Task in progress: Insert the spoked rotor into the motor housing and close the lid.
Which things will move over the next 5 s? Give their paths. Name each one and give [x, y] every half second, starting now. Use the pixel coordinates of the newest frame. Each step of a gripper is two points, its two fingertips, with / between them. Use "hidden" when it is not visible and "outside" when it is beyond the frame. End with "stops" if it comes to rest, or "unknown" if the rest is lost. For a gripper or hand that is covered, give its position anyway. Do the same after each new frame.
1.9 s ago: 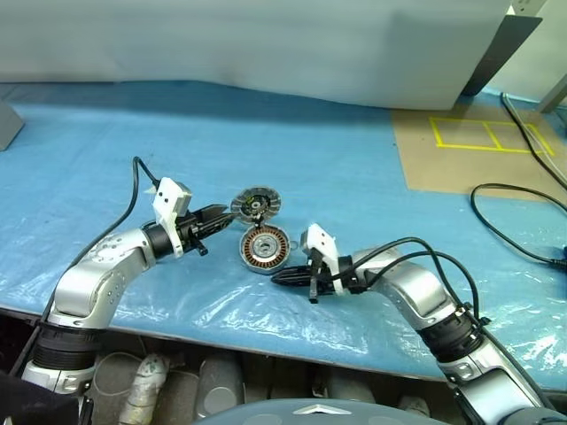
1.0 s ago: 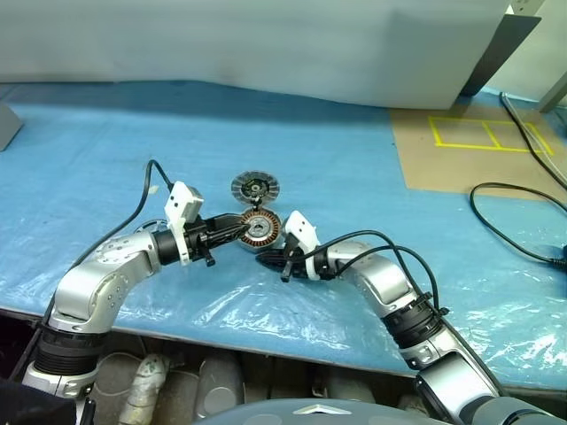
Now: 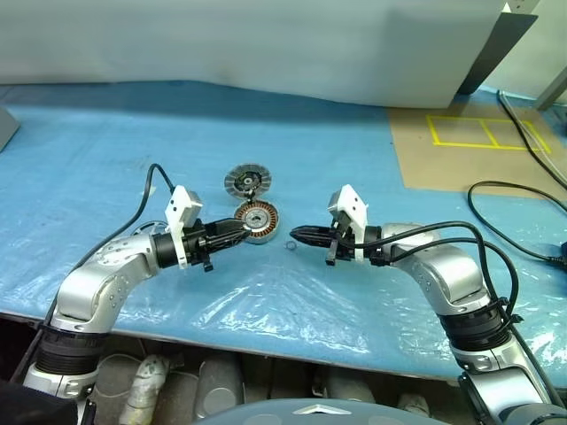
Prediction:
small dark ring washer: [291, 245] [291, 245] [291, 245] [290, 245] [282, 245] [274, 245] [268, 244] stops
left gripper: [246, 222]/[252, 231] [241, 225]/[249, 243] [235, 227]/[247, 255] [233, 232]/[247, 265] [235, 231]/[249, 263] [237, 229]/[251, 261] [237, 228]/[251, 259] [234, 233]/[249, 263] stops
right gripper: [291, 231]/[290, 234] [290, 228]/[289, 245] [289, 225]/[289, 257] [292, 230]/[291, 267] [293, 235]/[291, 260] [294, 240]/[292, 254] [288, 231]/[283, 251] [260, 221]/[261, 252] [251, 220]/[260, 252] [254, 217]/[262, 248] [255, 216]/[263, 243]

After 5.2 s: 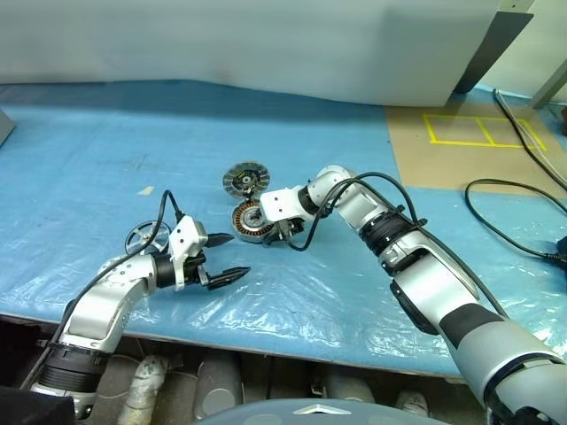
motor housing with copper coils: [254, 221] [241, 224] [229, 231] [225, 245] stops
round metal motor lid: [246, 180] [244, 181] [235, 188] [223, 201] [220, 204] [221, 203] [217, 205] stops
small dark ring washer: [266, 244] hidden hidden hidden hidden [267, 243] [264, 244] [264, 245] [257, 244] [225, 245] [224, 245]
left gripper: [235, 236]/[251, 268] [234, 246]/[250, 278] [227, 255]/[241, 288] [204, 256]/[214, 293] [206, 253]/[218, 288] [205, 247]/[220, 282] [206, 243]/[222, 278] [206, 244]/[223, 278] [207, 246]/[222, 280] [199, 246]/[215, 279] [198, 246]/[214, 278]
right gripper: [255, 216]/[263, 241] [243, 220]/[249, 243] [229, 226]/[238, 250] [225, 237]/[234, 265] [240, 227]/[245, 262] [268, 216]/[261, 246] [268, 228]/[258, 252] [265, 236]/[259, 253] [258, 237]/[255, 249] [229, 236]/[227, 247] [228, 236]/[225, 247]

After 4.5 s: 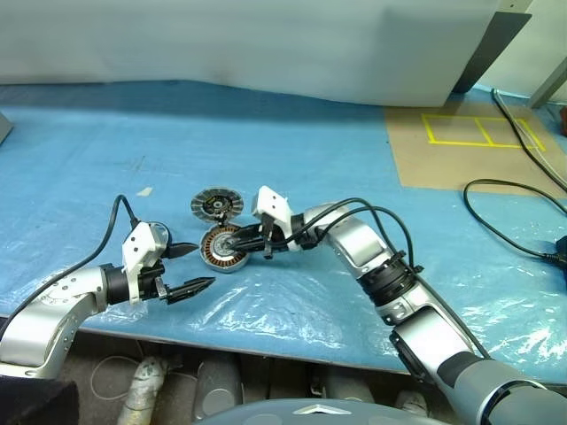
left gripper: [199, 246]/[215, 279] [198, 246]/[214, 278] [196, 246]/[213, 277] [195, 245]/[213, 275] [195, 243]/[214, 274] [197, 244]/[215, 275] [199, 245]/[216, 275] [199, 245]/[217, 275] [199, 246]/[216, 276] [188, 243]/[206, 272] [155, 233]/[175, 259]
right gripper: [229, 236]/[227, 247] [228, 236]/[225, 247] [226, 236]/[223, 247] [225, 234]/[221, 253] [223, 233]/[219, 260] [224, 239]/[222, 243] [221, 240]/[219, 243] [218, 237]/[216, 240] [218, 240]/[216, 243] [212, 231]/[211, 235] [225, 227]/[223, 231]

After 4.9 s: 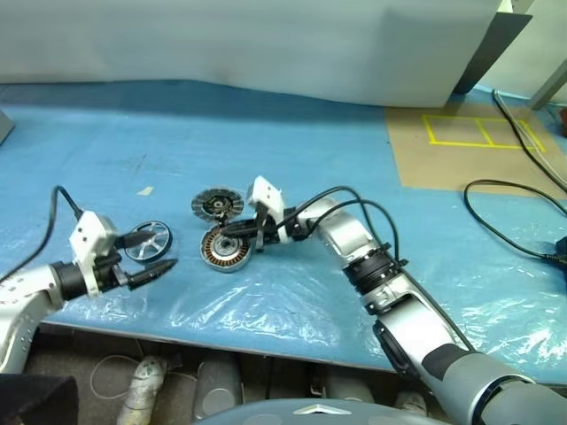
spoked metal rotor: [147, 242] [149, 241] [150, 240] [152, 240] [153, 241] [144, 245] [170, 245] [201, 221] [222, 237] stops
left gripper: [156, 234]/[177, 260] [153, 228]/[168, 253] [150, 222]/[159, 246] [149, 226]/[152, 249] [160, 227]/[162, 251] [149, 233]/[151, 247] [172, 234]/[174, 247] [201, 210]/[204, 223] [222, 222]/[224, 236] [221, 226]/[220, 246] [208, 209]/[212, 227]
right gripper: [221, 228]/[220, 232] [238, 223]/[236, 226] [254, 217]/[252, 220] [264, 213]/[262, 216] [267, 219]/[265, 221] [268, 217]/[266, 220] [272, 211]/[270, 214] [293, 206]/[291, 209] [298, 205]/[296, 208] [299, 207]/[298, 210] [273, 219]/[272, 222]

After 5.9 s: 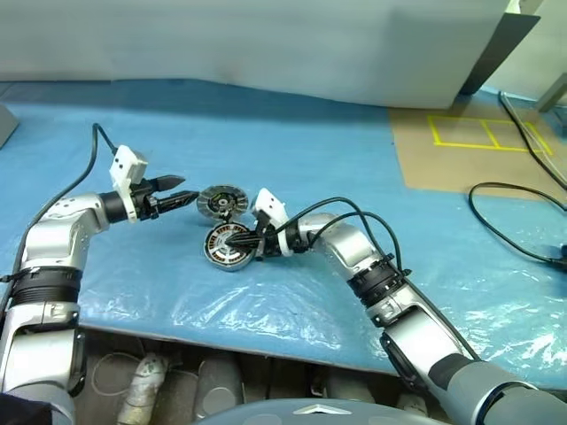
round metal motor lid: [222, 203] [227, 202] [230, 205] [236, 227] [238, 236] [238, 238] [234, 240] [231, 241] [226, 242] stops
left gripper: [186, 179]/[199, 193] [217, 172]/[227, 182] [239, 182]/[243, 187] [258, 213]/[260, 219] [253, 233]/[255, 239] [245, 232]/[246, 237] [223, 231]/[225, 235] [202, 229]/[204, 233] [202, 222]/[203, 225] [204, 222]/[206, 225] [207, 232]/[208, 235]
right gripper: [227, 239]/[225, 243] [261, 229]/[259, 232] [294, 220]/[292, 222] [296, 221]/[295, 224] [292, 221]/[290, 224] [282, 222]/[280, 228] [261, 220]/[256, 241] [239, 219]/[233, 255] [229, 223]/[222, 254] [226, 221]/[218, 252] [230, 219]/[223, 249]

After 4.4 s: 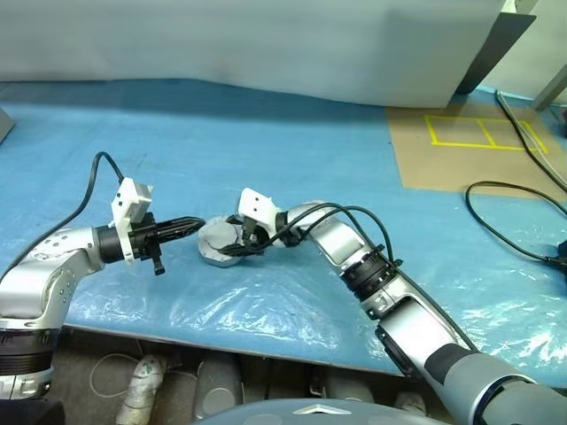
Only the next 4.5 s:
left gripper: [204, 220]/[206, 223] [206, 232]/[208, 235] [208, 233]/[210, 236] [209, 234]/[211, 237] [210, 233]/[212, 236] [210, 230]/[212, 233] [210, 228]/[211, 231] [203, 206]/[205, 209] [201, 222]/[203, 224] [200, 237]/[202, 240]
right gripper: [226, 220]/[218, 251] [228, 221]/[221, 252] [241, 210]/[231, 238] [255, 198]/[241, 223] [253, 221]/[243, 232] [244, 245]/[238, 241] [247, 240]/[242, 235] stops

